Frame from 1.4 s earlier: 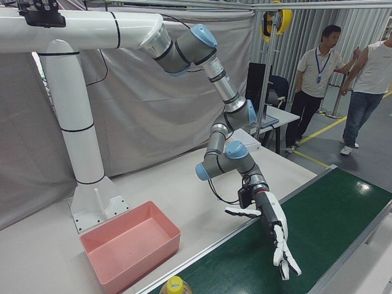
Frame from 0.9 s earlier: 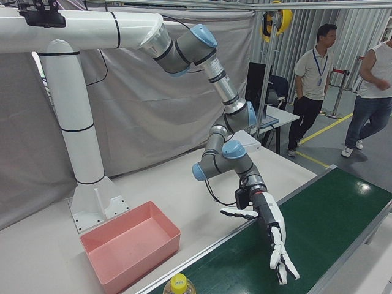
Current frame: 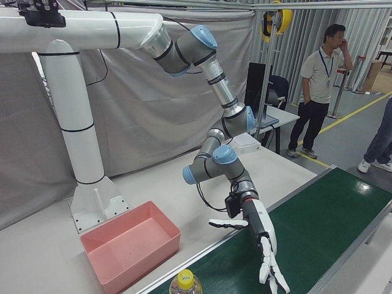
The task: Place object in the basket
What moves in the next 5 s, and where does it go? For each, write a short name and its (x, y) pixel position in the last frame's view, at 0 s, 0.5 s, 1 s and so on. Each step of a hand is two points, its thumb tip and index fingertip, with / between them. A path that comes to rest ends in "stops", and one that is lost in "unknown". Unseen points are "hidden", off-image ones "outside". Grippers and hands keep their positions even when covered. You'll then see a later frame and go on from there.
plastic drink bottle with yellow cap: (186, 287) (189, 286) (192, 285) (195, 284) (198, 283) (200, 280) (202, 278) (203, 273) (189, 246) (176, 220) (159, 221)
robot hand: (209, 222)/(274, 293) (203, 231)/(264, 293) (197, 240)/(255, 293) (190, 248)/(245, 293) (184, 253)/(234, 293) (184, 262)/(219, 292) (185, 270)/(205, 291) (185, 276)/(191, 288) (173, 249)/(181, 264) (161, 223)/(170, 241) (146, 218)/(152, 240)

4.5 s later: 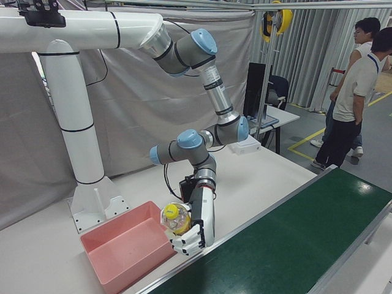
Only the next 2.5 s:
plastic drink bottle with yellow cap: (176, 220) (159, 221) (142, 223) (141, 223) (147, 223) (152, 225)
robot hand: (162, 223)/(171, 241) (147, 218)/(153, 240) (132, 213)/(134, 239) (127, 200)/(126, 238) (126, 187)/(123, 238) (124, 188)/(121, 240)

